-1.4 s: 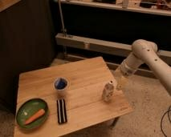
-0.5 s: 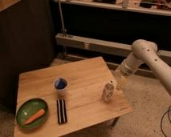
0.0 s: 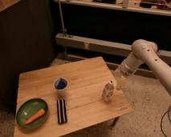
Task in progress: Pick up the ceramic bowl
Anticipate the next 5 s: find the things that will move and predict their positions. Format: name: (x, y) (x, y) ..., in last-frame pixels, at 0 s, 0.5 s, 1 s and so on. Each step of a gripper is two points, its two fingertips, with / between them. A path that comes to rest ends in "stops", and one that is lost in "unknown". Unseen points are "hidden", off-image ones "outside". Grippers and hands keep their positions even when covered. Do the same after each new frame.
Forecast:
robot's right gripper: (116, 74)/(118, 89) (116, 74)/(118, 89) (113, 72)/(116, 87) (103, 71)/(107, 87) (94, 72)/(101, 89) (94, 72)/(101, 89) (87, 71)/(93, 88) (71, 72)/(71, 89) (56, 79)/(57, 97) (47, 80)/(50, 96) (44, 81)/(50, 95)

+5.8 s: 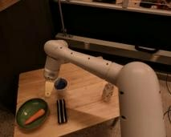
green ceramic bowl: (32, 114) (32, 114) (32, 114) (32, 114) (32, 114) (32, 114) (32, 114) (32, 114) (31, 115) (28, 116) (25, 116)
orange carrot: (36, 116) (36, 116) (36, 116) (36, 116) (36, 116) (36, 116) (36, 116) (36, 116) (34, 117) (30, 119) (28, 119)
robot's right gripper: (47, 83)/(48, 98) (50, 90)/(41, 104) (51, 91)/(41, 104) (54, 95)/(38, 102) (53, 98)/(35, 105) (51, 102)/(35, 108) (50, 102)/(34, 108) (48, 100)/(33, 106) (45, 102)/(33, 106) (41, 104)/(36, 105) (43, 105)/(36, 107)

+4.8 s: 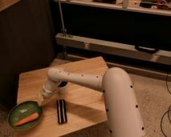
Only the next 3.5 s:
orange carrot: (27, 119) (29, 119) (31, 118) (30, 118) (30, 118) (30, 118) (30, 118) (28, 117)

